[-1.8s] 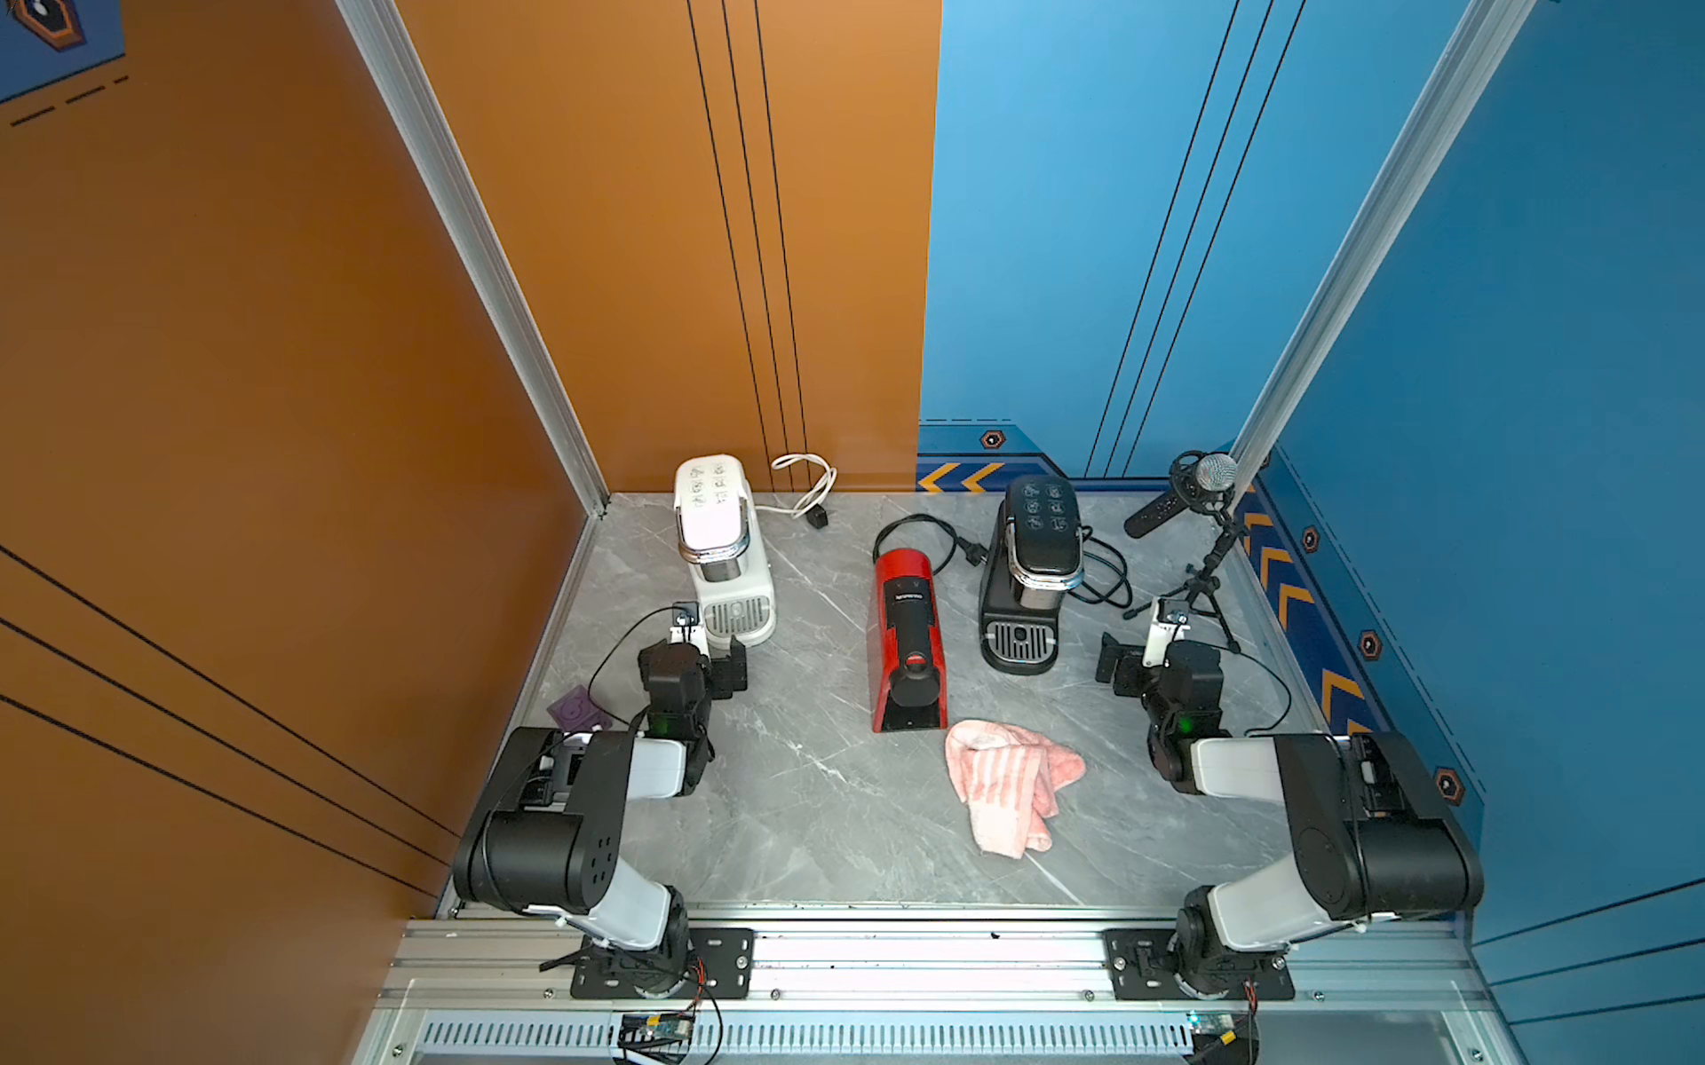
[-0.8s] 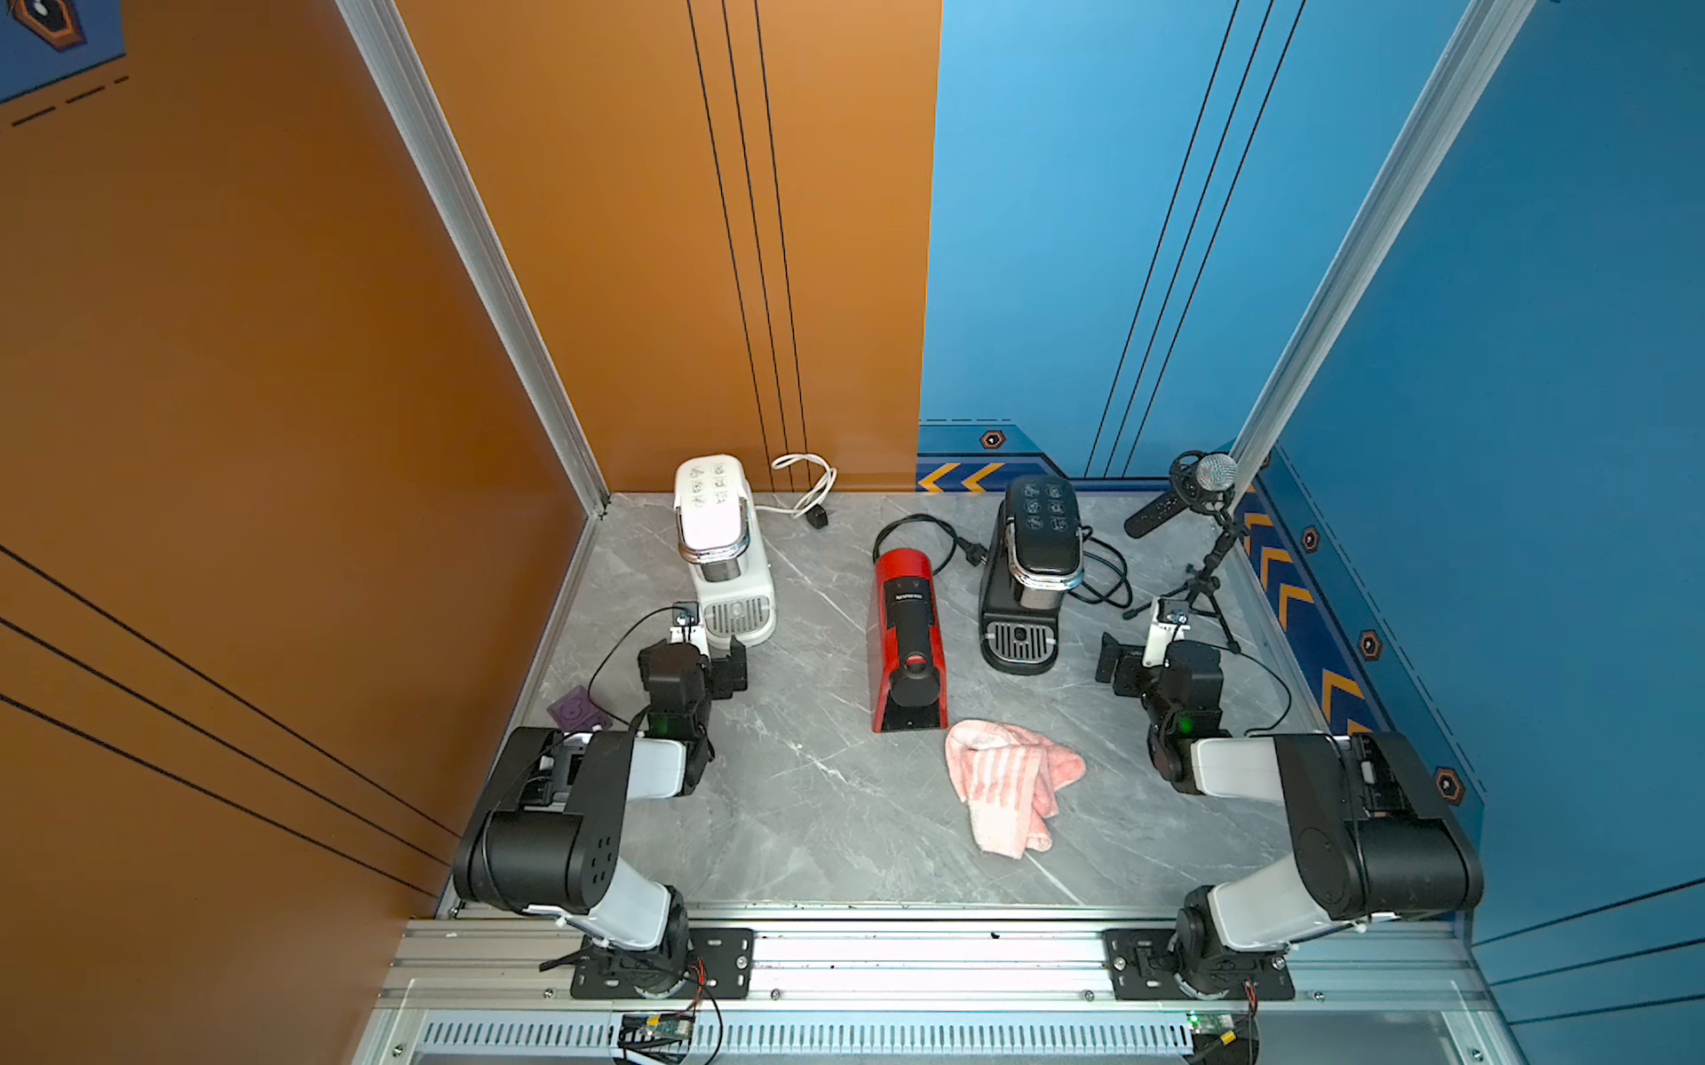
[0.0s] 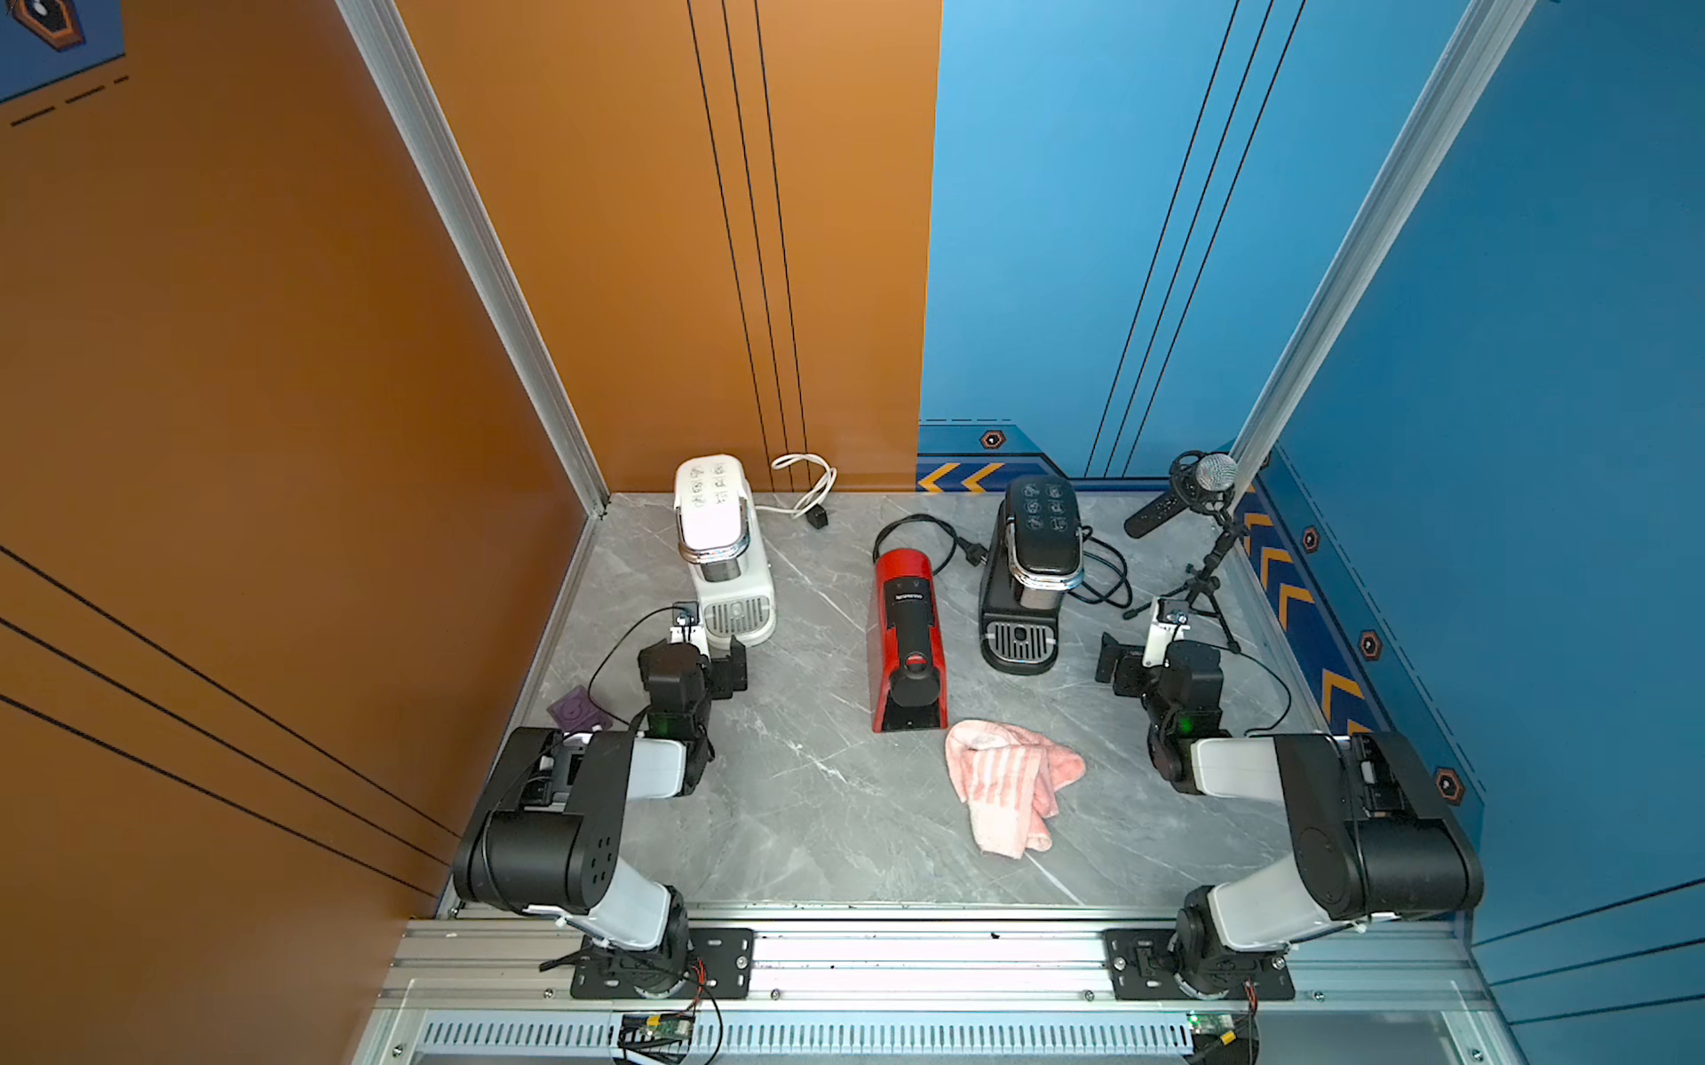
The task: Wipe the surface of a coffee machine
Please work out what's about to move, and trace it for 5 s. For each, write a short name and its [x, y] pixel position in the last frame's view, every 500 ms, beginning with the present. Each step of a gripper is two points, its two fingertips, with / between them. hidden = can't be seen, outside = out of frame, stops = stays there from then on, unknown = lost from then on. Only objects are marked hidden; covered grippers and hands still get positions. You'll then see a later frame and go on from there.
robot's left gripper: [668, 642]/[732, 639] [668, 642]/[732, 639] [669, 642]/[733, 639] [641, 595]/[715, 587] [575, 652]/[646, 609] [616, 614]/[678, 580] [657, 593]/[707, 564] [796, 551]/[850, 543] [912, 552]/[967, 554] [862, 575]/[919, 574] [819, 555]/[878, 550]
robot's right gripper: [1106, 636]/[1171, 642] [1106, 636]/[1171, 642] [1105, 636]/[1171, 642] [1127, 572]/[1198, 589] [1189, 622]/[1235, 664] [1080, 599]/[1145, 616] [939, 575]/[1011, 571] [1010, 570]/[1085, 571] [1045, 610]/[1071, 613] [976, 696]/[978, 696] [956, 689]/[957, 689]

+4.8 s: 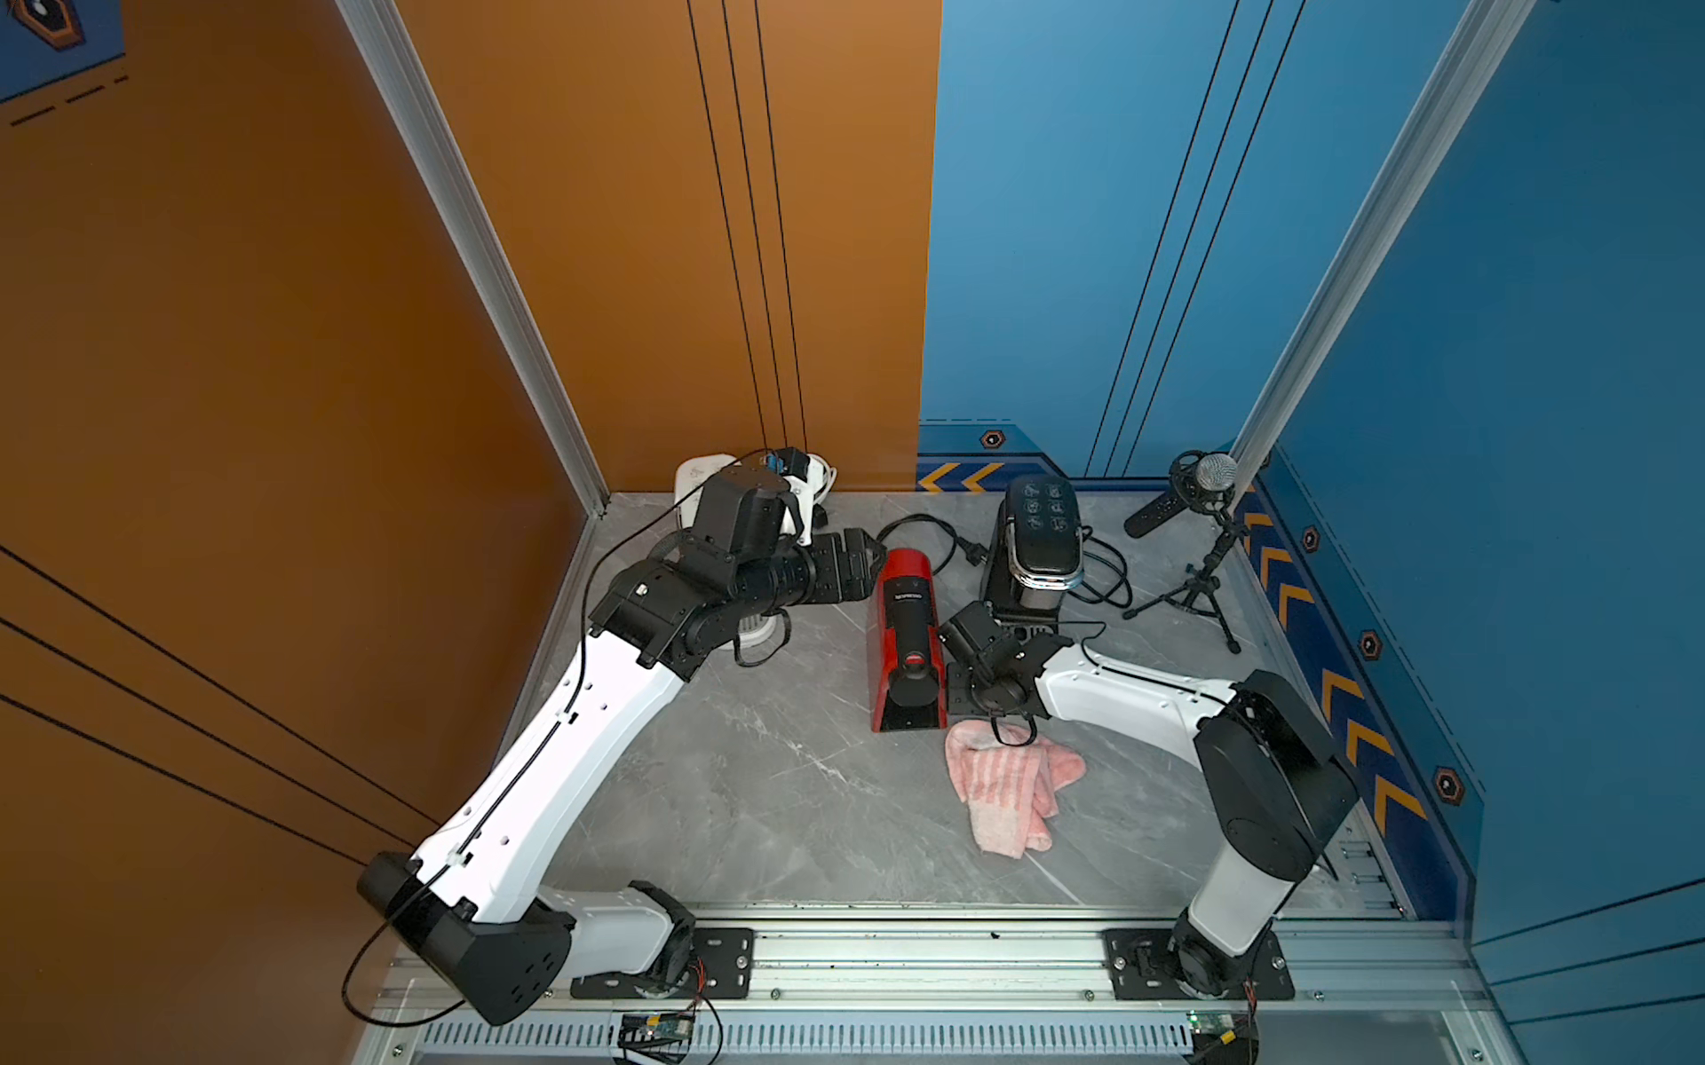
black coffee machine: [1031, 572] [1031, 572] [1031, 572] [1031, 572] [1031, 572] [1030, 577] [1027, 599] [1026, 618] stops
robot's left gripper: [825, 557]/[883, 553] [820, 558]/[878, 553] [885, 544]/[940, 542] [954, 591]/[1011, 607] [969, 620]/[1024, 643] [970, 629]/[1023, 653] [964, 626]/[1016, 650] [959, 633]/[1011, 657] [918, 625]/[974, 652] [858, 621]/[922, 638] [849, 630]/[913, 644]
robot's right gripper: [966, 693]/[968, 693] [937, 687]/[939, 687] [959, 651]/[968, 652] [1061, 463]/[1077, 469] [1032, 459]/[1061, 473] [1014, 473]/[1047, 482] [1014, 506]/[1040, 507] [1034, 539]/[1062, 539] [1083, 542]/[1135, 558] [1057, 748]/[1114, 762] [998, 785]/[1067, 780]

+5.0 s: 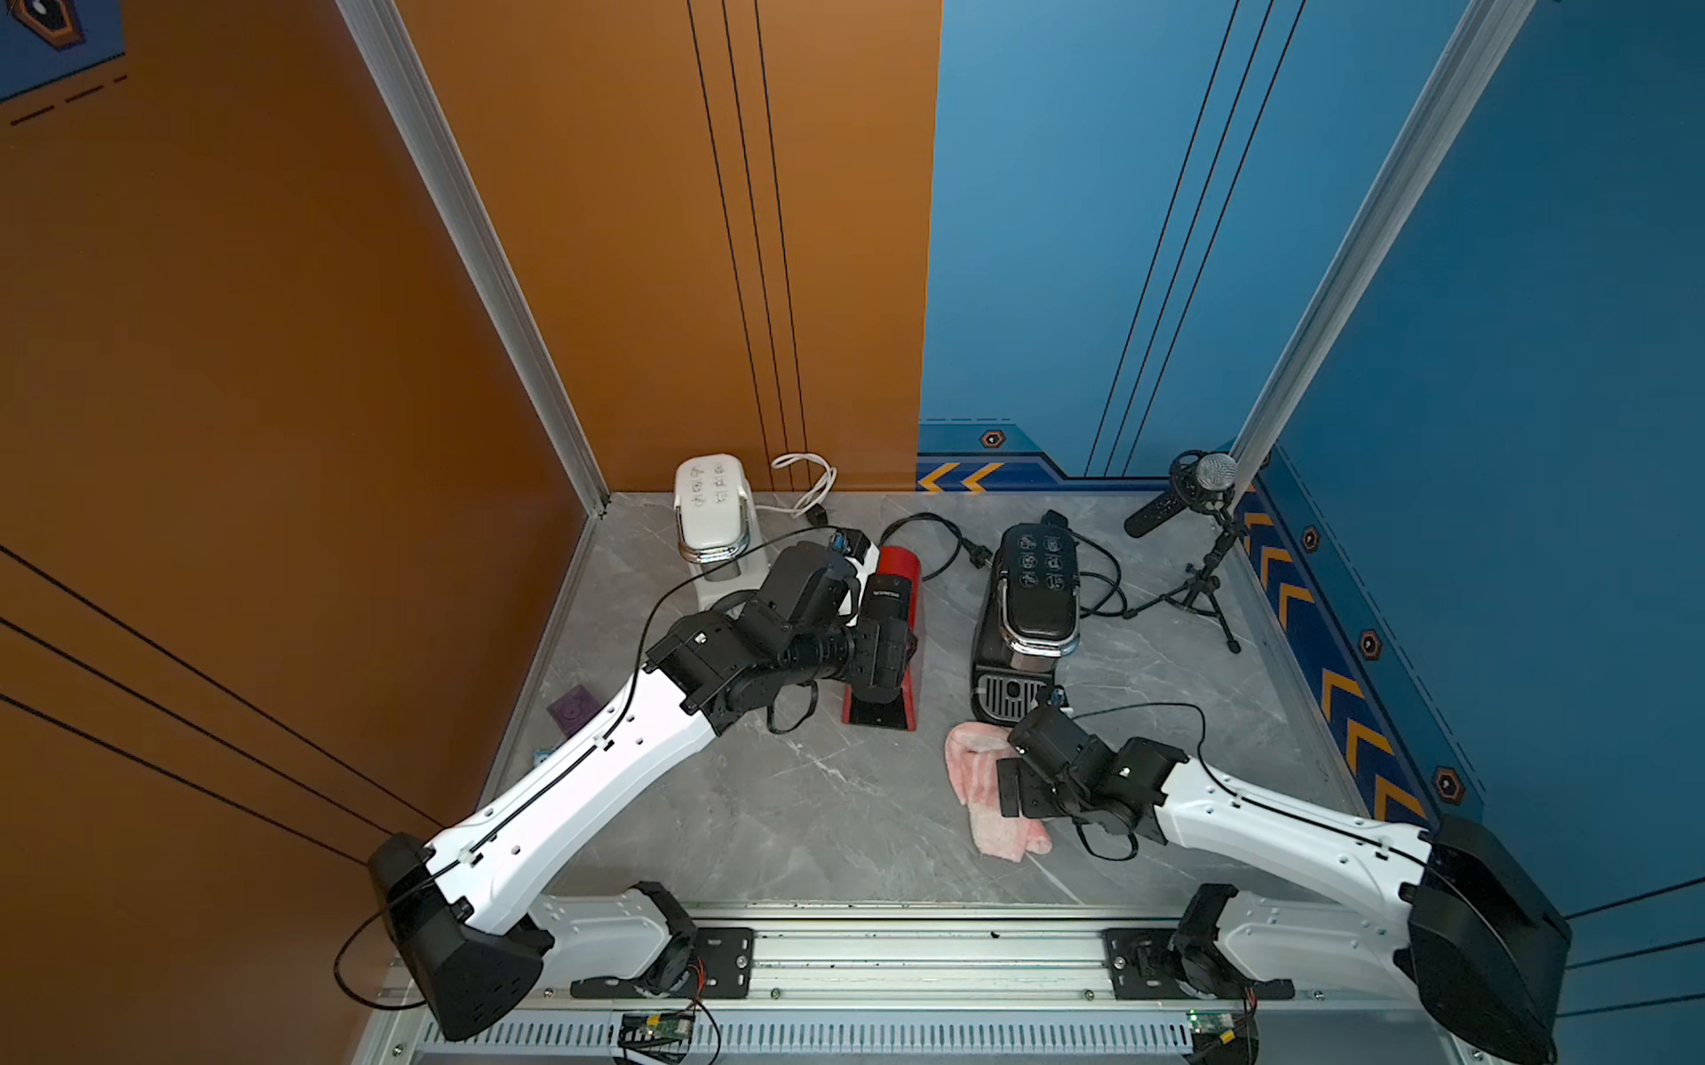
pink cloth: [1010, 785] [1003, 781] [996, 777] [1047, 624] [1039, 573] [1045, 538] [1046, 552] [1042, 555] [1057, 528] [1070, 555] [1082, 583]
robot's left gripper: [849, 630]/[913, 644] [846, 629]/[911, 642] [848, 627]/[912, 639] [849, 590]/[914, 598] [914, 585]/[976, 593] [935, 581]/[998, 587] [953, 588]/[1014, 594] [926, 583]/[989, 590] [953, 573]/[1014, 581] [968, 586]/[1026, 592] [986, 590]/[1044, 596]
robot's right gripper: [1001, 785]/[1070, 781] [994, 775]/[1013, 773] [990, 772]/[998, 770] [1047, 616]/[1057, 614] [1041, 583]/[1049, 584] [1040, 511]/[1047, 512] [1062, 588]/[1070, 590] [1037, 530]/[1044, 532] [1075, 559]/[1081, 563] [1112, 535]/[1115, 540] [1076, 569]/[1078, 575]

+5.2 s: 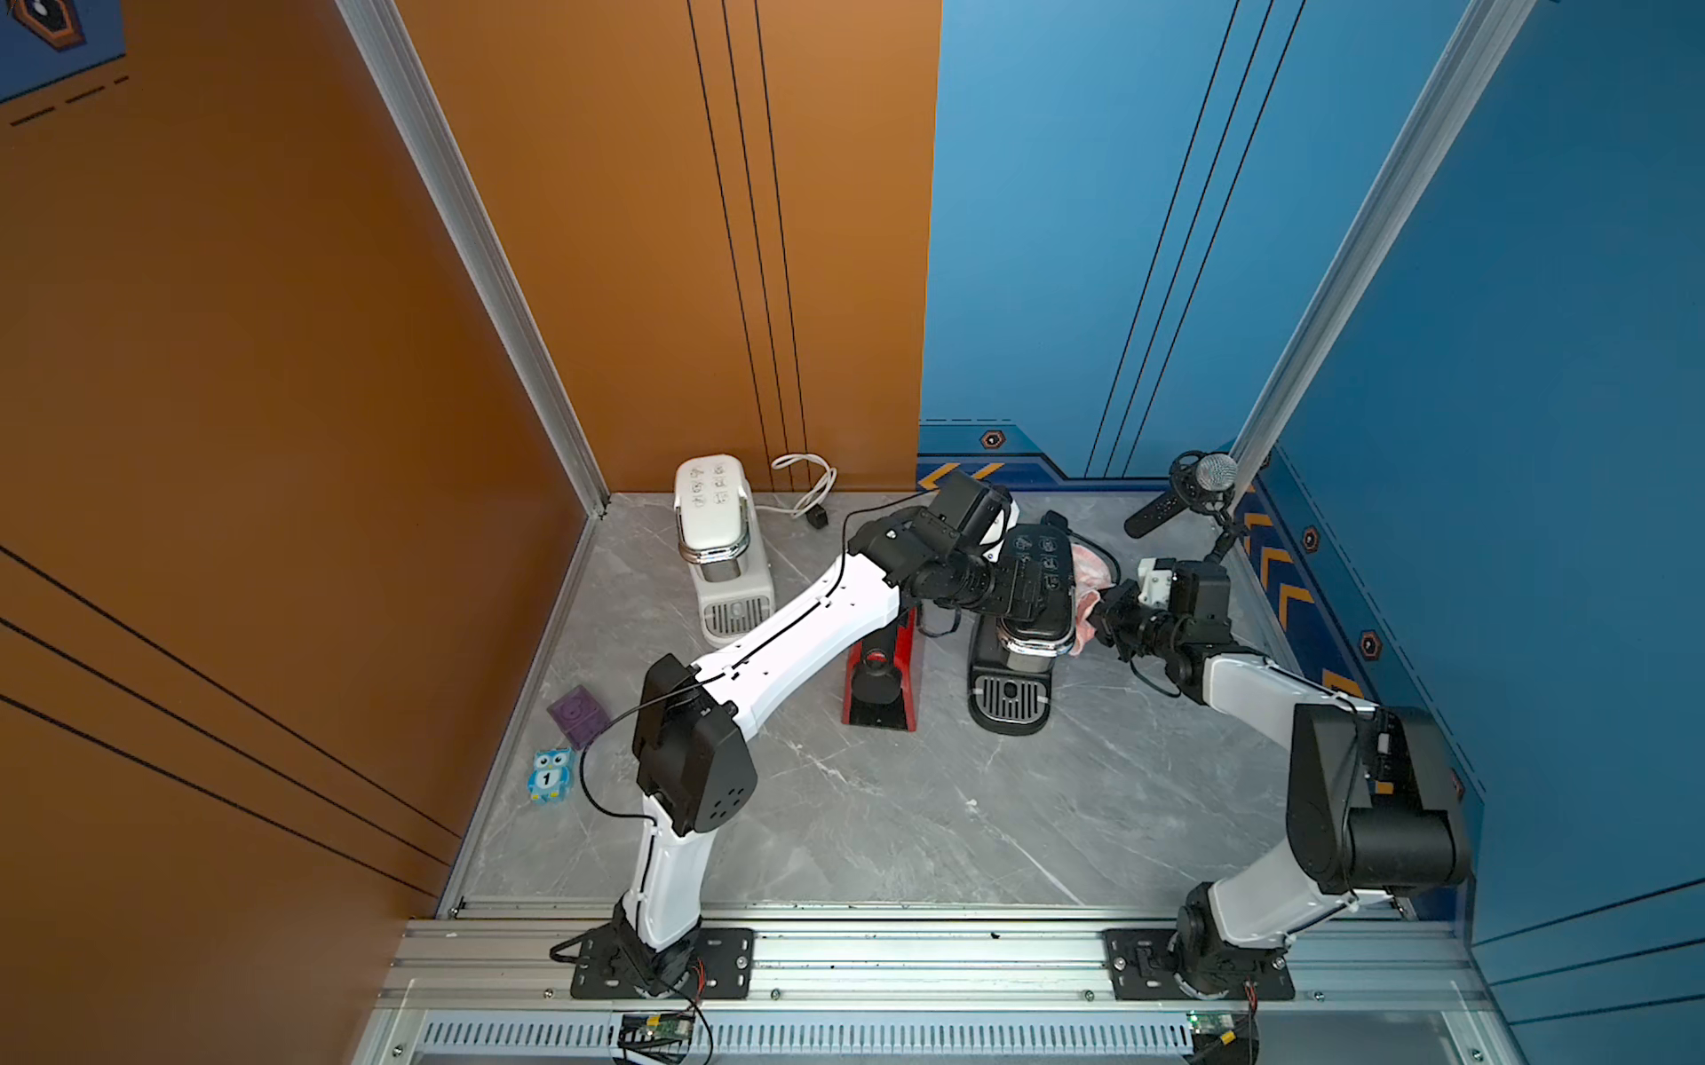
pink cloth: [1087, 594] [1087, 575] [1089, 549] [1076, 631] [1082, 624] [1085, 607] [1098, 599] [1119, 588] [1137, 586] [1159, 579] [1161, 570]
black coffee machine: [1020, 626] [1020, 626] [1020, 626] [1020, 626] [1019, 626] [1018, 626] [1018, 626] [1023, 629] [1036, 634] [1049, 634] [1055, 634]
robot's left gripper: [990, 592]/[1047, 599] [997, 598]/[1052, 605] [997, 598]/[1052, 604] [997, 598]/[1051, 607] [993, 595]/[1042, 607] [992, 596]/[1042, 608] [995, 610]/[1051, 618] [1003, 634]/[1066, 638] [1042, 659]/[1109, 669] [1071, 669]/[1138, 680] [1036, 671]/[1103, 685]
robot's right gripper: [1069, 599]/[1071, 605] [1064, 647]/[1068, 652] [1084, 548]/[1088, 553] [1061, 639]/[1064, 643] [1061, 653]/[1064, 658] [1073, 560]/[1077, 565] [1092, 626]/[1097, 631] [1124, 592]/[1129, 597] [1132, 584]/[1138, 589] [1164, 580]/[1170, 584] [1171, 561]/[1177, 566]

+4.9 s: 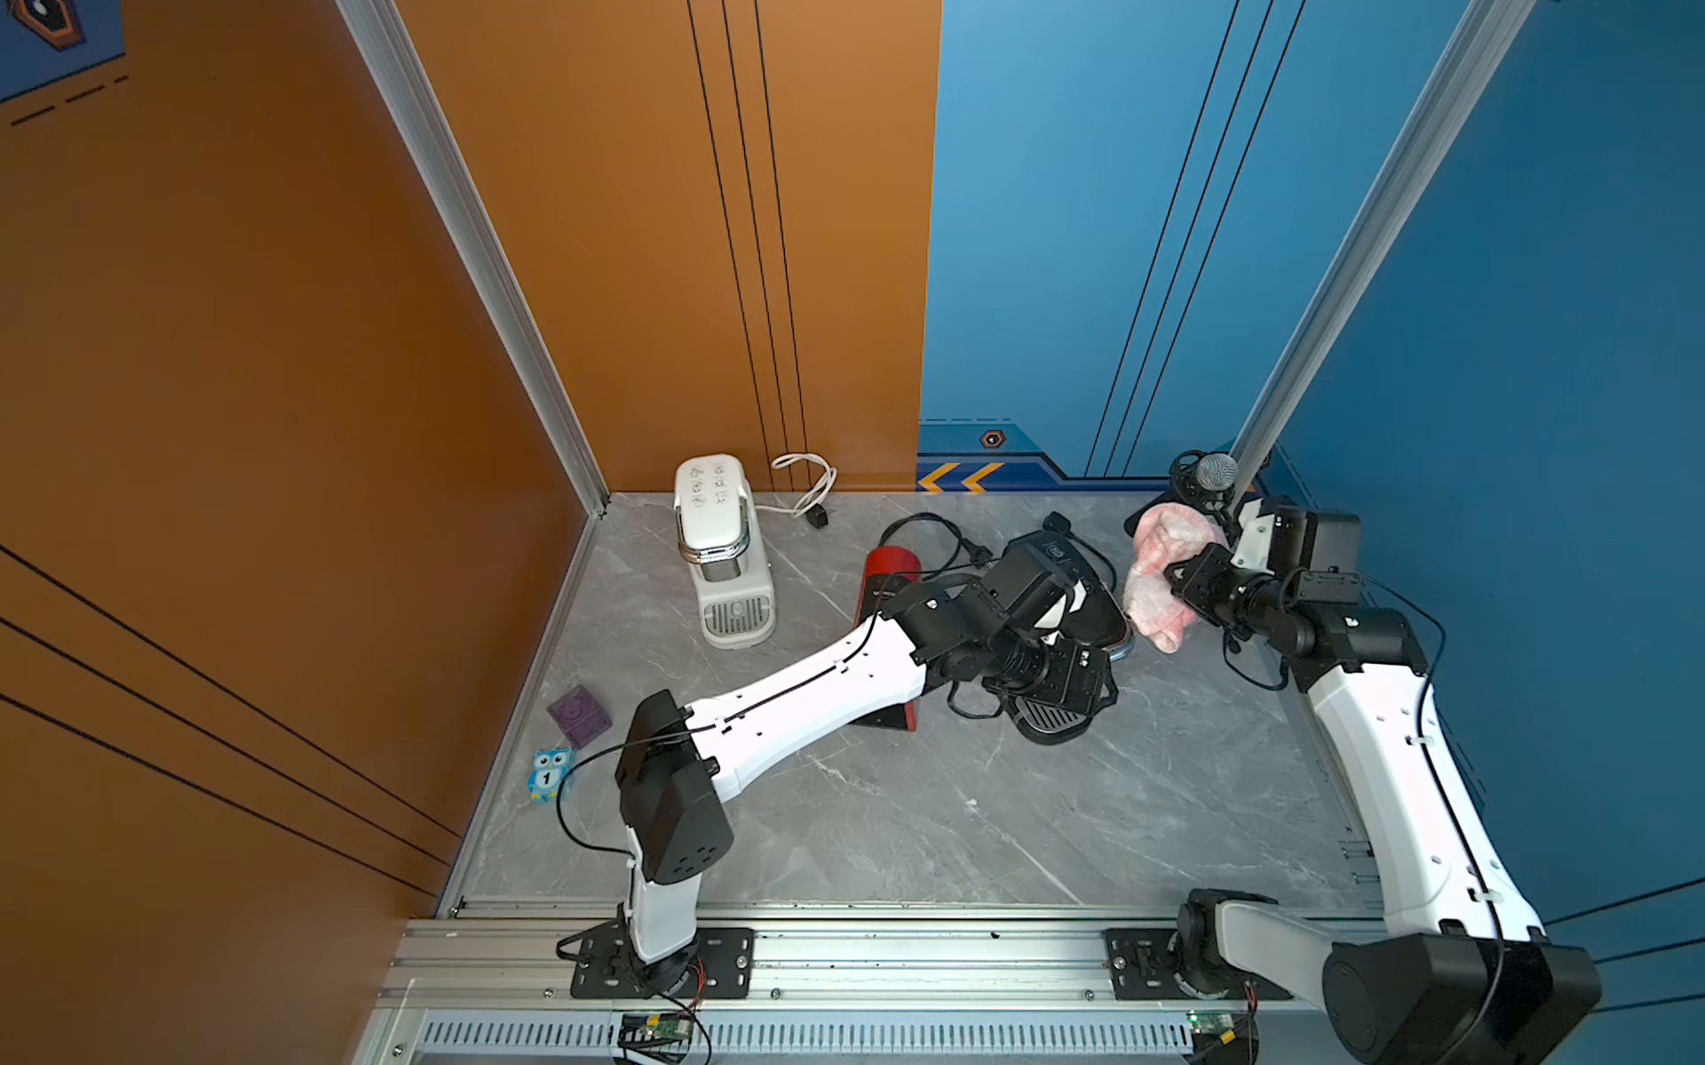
pink cloth: [1169, 572] [1127, 563] [1084, 553] [1042, 543] [1027, 565] [1020, 575] [1023, 567] [1013, 554] [998, 538] [997, 527] [1001, 520]
robot's left gripper: [1047, 681]/[1114, 696] [986, 545]/[1046, 542] [1027, 553]/[1074, 547] [1036, 546]/[1062, 541] [1015, 512]/[1057, 502] [1016, 525]/[1058, 516] [1039, 535]/[1050, 534] [1028, 529]/[1034, 528] [1007, 500]/[1013, 498] [977, 507]/[1016, 491] [1007, 510]/[1015, 508]
robot's right gripper: [1170, 570]/[1176, 575] [1089, 533]/[1093, 535] [1032, 543]/[1035, 545] [1028, 538]/[1031, 539] [1010, 562]/[1013, 563] [1019, 557]/[1022, 558] [1014, 558]/[1017, 560] [1008, 553]/[1014, 559] [1008, 521]/[1010, 524] [1008, 508]/[1010, 509] [1012, 500]/[1012, 502]

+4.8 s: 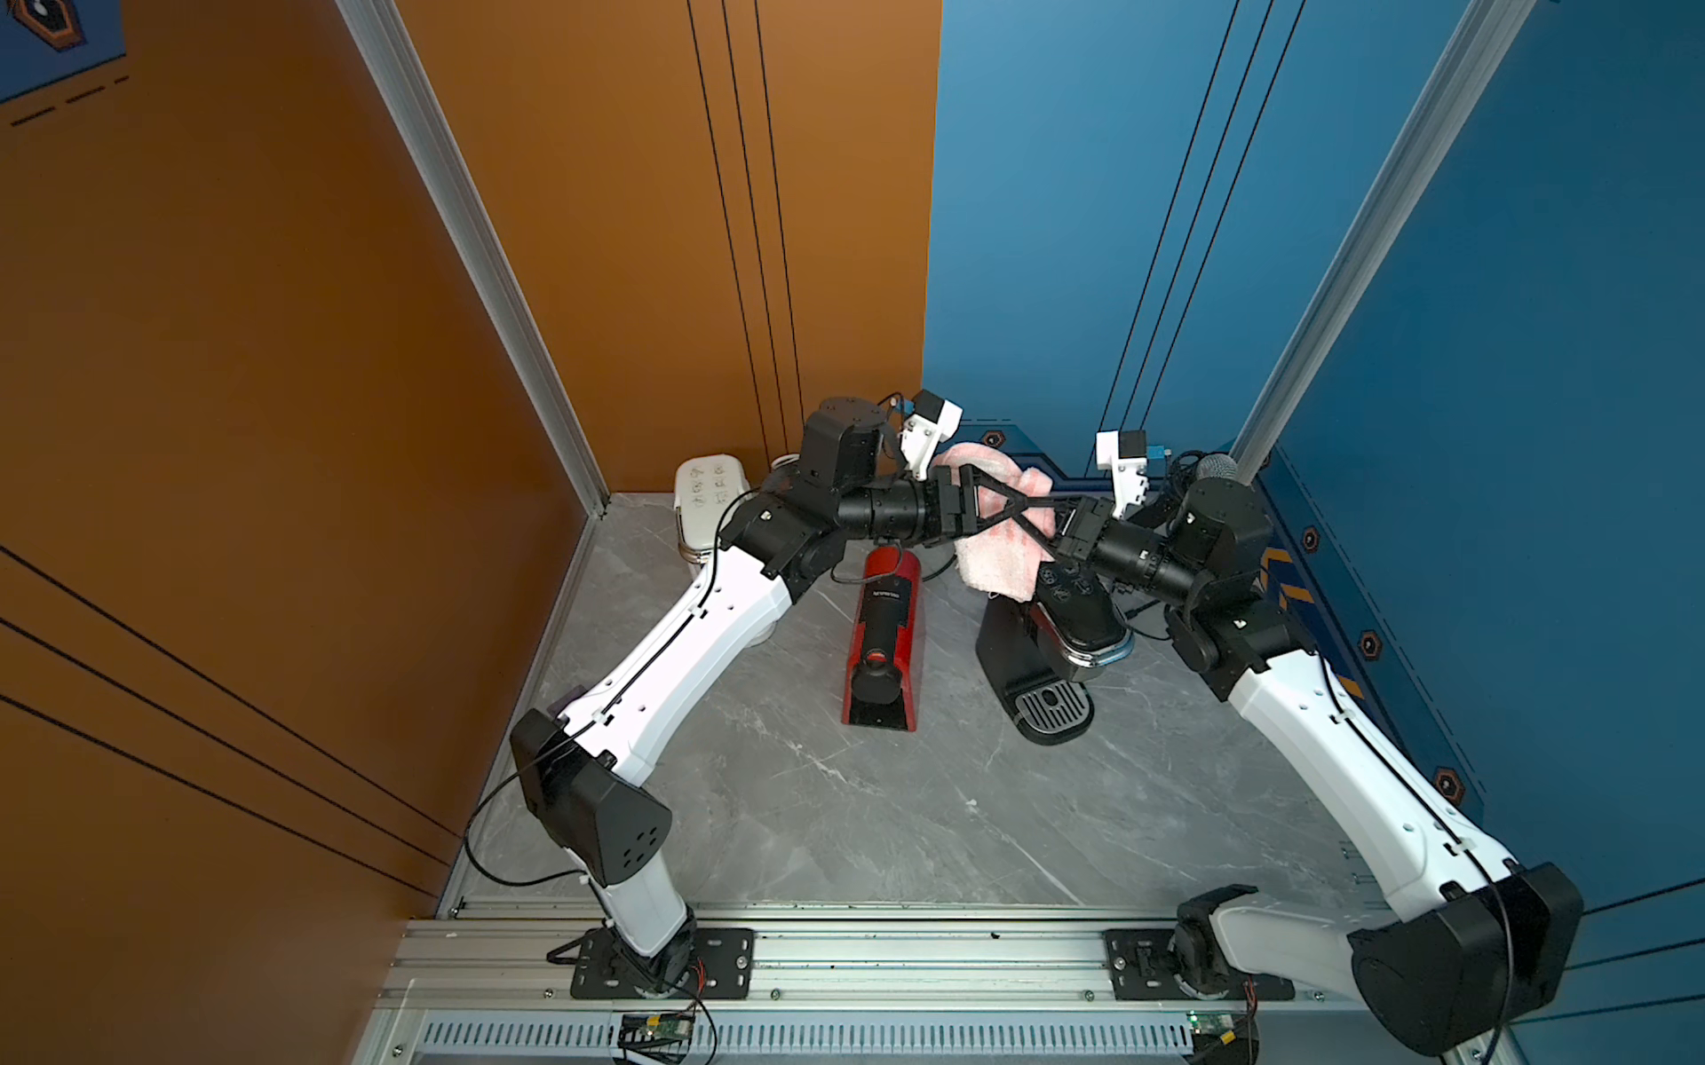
pink cloth: [999, 522] [1004, 517] [1002, 502] [1011, 511] [1017, 524] [1029, 548] [1042, 572] [1079, 554] [1023, 642] [1028, 632] [1046, 587]
black coffee machine: [1052, 636] [1052, 636] [1051, 636] [1050, 636] [1058, 645] [1079, 666] [1100, 687] stops
robot's left gripper: [996, 514]/[1027, 503] [1004, 504]/[1008, 502] [999, 502]/[1005, 500] [1017, 519]/[1022, 518] [1023, 532]/[1027, 532] [1031, 553]/[1035, 554] [1040, 582]/[1044, 582] [1083, 554]/[1088, 554] [1025, 643]/[1031, 644] [1022, 617]/[1028, 617] [1058, 580]/[1063, 581]
robot's right gripper: [1007, 505]/[1008, 507] [1020, 518]/[1037, 535] [1063, 600]/[1129, 607] [1052, 623]/[1128, 618] [1050, 617]/[1123, 611] [1062, 615]/[1136, 612] [1078, 605]/[1152, 609] [1113, 631]/[1174, 642] stops

